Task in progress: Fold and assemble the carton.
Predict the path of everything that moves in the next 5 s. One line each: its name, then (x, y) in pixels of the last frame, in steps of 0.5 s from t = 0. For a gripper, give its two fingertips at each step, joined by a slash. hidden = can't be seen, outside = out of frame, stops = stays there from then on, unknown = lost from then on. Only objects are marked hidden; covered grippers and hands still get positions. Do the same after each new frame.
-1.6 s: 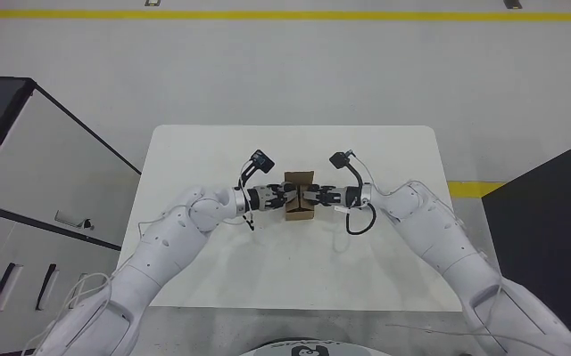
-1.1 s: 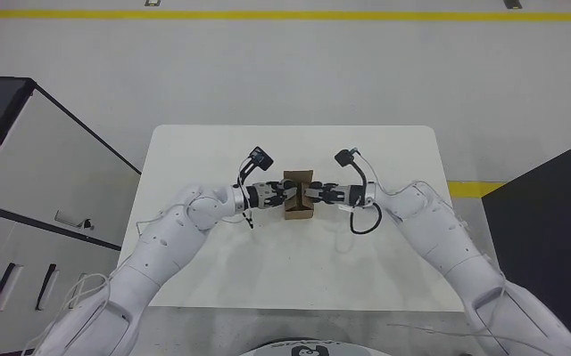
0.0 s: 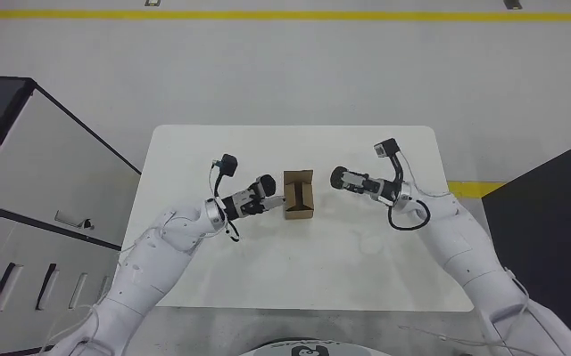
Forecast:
left gripper: (286, 198)/(271, 184) (284, 196)/(272, 185) (282, 196)/(274, 191) (283, 207)/(281, 209) (287, 212)/(285, 213) (290, 208)/(287, 209) (288, 202)/(285, 203) (283, 194)/(280, 194) (280, 189)/(277, 189) stops
right gripper: (342, 176)/(333, 177) (344, 168)/(335, 172) (343, 160)/(336, 167) (336, 157)/(332, 165) (331, 157)/(325, 166) (320, 158)/(316, 168) (317, 160)/(313, 170) (319, 163)/(315, 173) (320, 166)/(316, 175) (319, 168)/(315, 177) (318, 170)/(315, 179)

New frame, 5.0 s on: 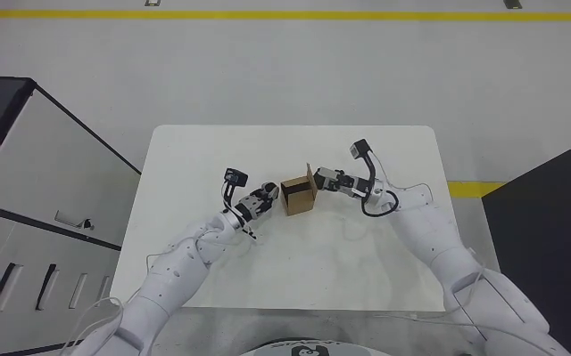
left gripper: (278, 189)/(276, 189) (279, 190)/(276, 190) (279, 192)/(276, 192) (280, 194)/(278, 195) (281, 191)/(279, 194) (281, 193)/(279, 196) (283, 195)/(282, 198) stops
right gripper: (318, 170)/(315, 179) (320, 169)/(318, 178) (322, 169)/(321, 176) (323, 168)/(323, 175) (323, 168)/(323, 175) (320, 168)/(323, 175) (313, 167)/(322, 175) (314, 166)/(326, 172) (317, 165)/(328, 171) (311, 171)/(322, 172) (305, 176)/(315, 174)

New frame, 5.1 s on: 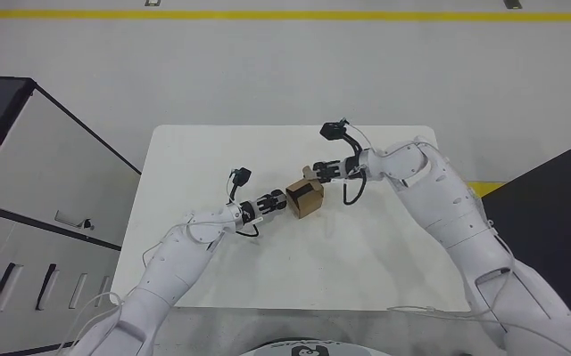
right gripper: (304, 177)/(314, 174) (303, 180)/(314, 177) (302, 181)/(314, 177) (301, 179)/(314, 175) (305, 178)/(317, 176) (309, 177)/(321, 176) (311, 177)/(321, 176) (309, 181)/(317, 178) (306, 183)/(313, 179) (304, 186)/(309, 182) (303, 188)/(307, 184)

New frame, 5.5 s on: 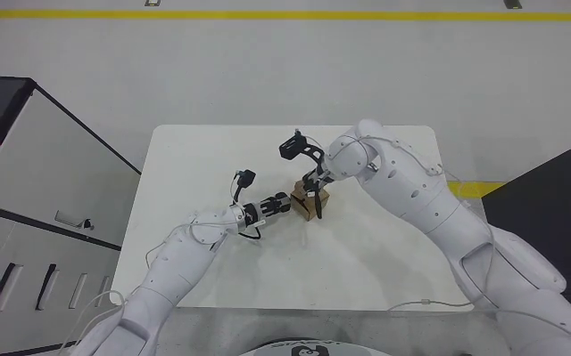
right gripper: (302, 190)/(306, 186) (302, 193)/(305, 190) (305, 194)/(307, 191) (308, 195)/(310, 191) stops

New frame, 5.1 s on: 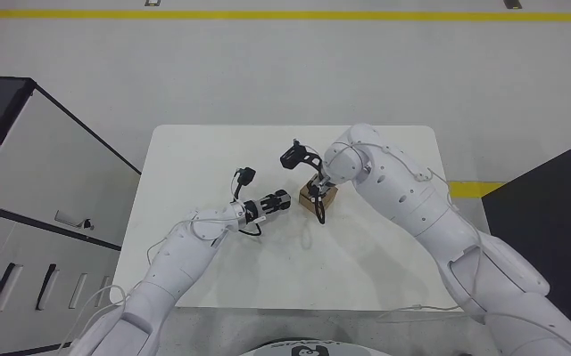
left gripper: (291, 197)/(289, 200) (290, 197)/(289, 200) (290, 197)/(289, 200) (296, 194)/(285, 201) (298, 191)/(284, 198) (299, 191)/(284, 197) (306, 200)/(285, 195) (313, 211)/(285, 192) (320, 218)/(287, 191) (325, 217)/(292, 192) (330, 216)/(296, 193)
right gripper: (309, 195)/(311, 191) (308, 196)/(311, 193) (308, 197)/(311, 193) (304, 197)/(309, 192) (308, 183)/(321, 179) (318, 174)/(336, 170) (338, 169)/(348, 167) (361, 163)/(359, 166) (376, 160)/(367, 165) (380, 161)/(371, 165) (385, 161)/(375, 166)

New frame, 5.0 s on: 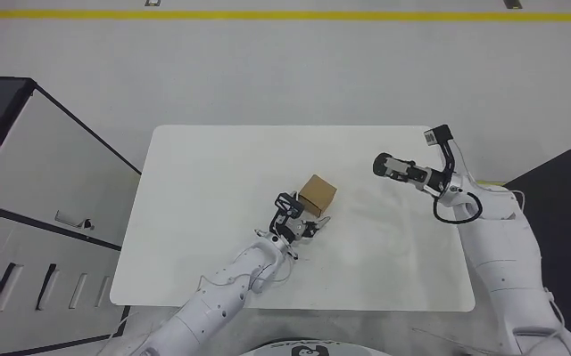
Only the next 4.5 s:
small brown cardboard carton: (317, 196) (317, 196) (317, 196) (318, 194) (324, 191) (327, 186) (306, 185) (290, 171) (262, 152) (249, 140)
left gripper: (330, 216)/(296, 193) (331, 213)/(297, 190) (332, 210)/(299, 188) (332, 207)/(302, 185) (335, 205)/(308, 182) (337, 202)/(309, 176) (314, 203)/(287, 170) (299, 191)/(269, 156) (271, 179)/(242, 134) (258, 171)/(231, 118)

